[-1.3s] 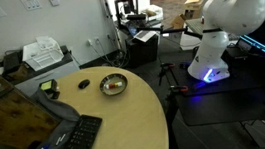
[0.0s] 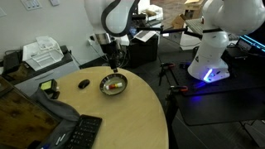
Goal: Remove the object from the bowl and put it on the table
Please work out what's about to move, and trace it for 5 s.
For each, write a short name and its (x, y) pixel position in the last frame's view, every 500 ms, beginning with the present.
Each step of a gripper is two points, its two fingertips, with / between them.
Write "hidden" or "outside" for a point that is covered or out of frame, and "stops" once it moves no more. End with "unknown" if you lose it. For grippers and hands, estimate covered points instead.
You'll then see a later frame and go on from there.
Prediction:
glue stick: (114, 86) (114, 86) (114, 86) (114, 86) (114, 86) (114, 86) (114, 85) (119, 83) (128, 84) (135, 97) (137, 107)
gripper: (114, 63)/(116, 72) (113, 67)/(114, 76) (113, 69)/(114, 78) (111, 76)/(111, 85) (109, 81)/(110, 89) (109, 84)/(110, 91) (108, 85)/(109, 88) (112, 82)/(112, 85) (121, 86)/(123, 89) (126, 101)/(128, 104) (129, 111)/(132, 115)

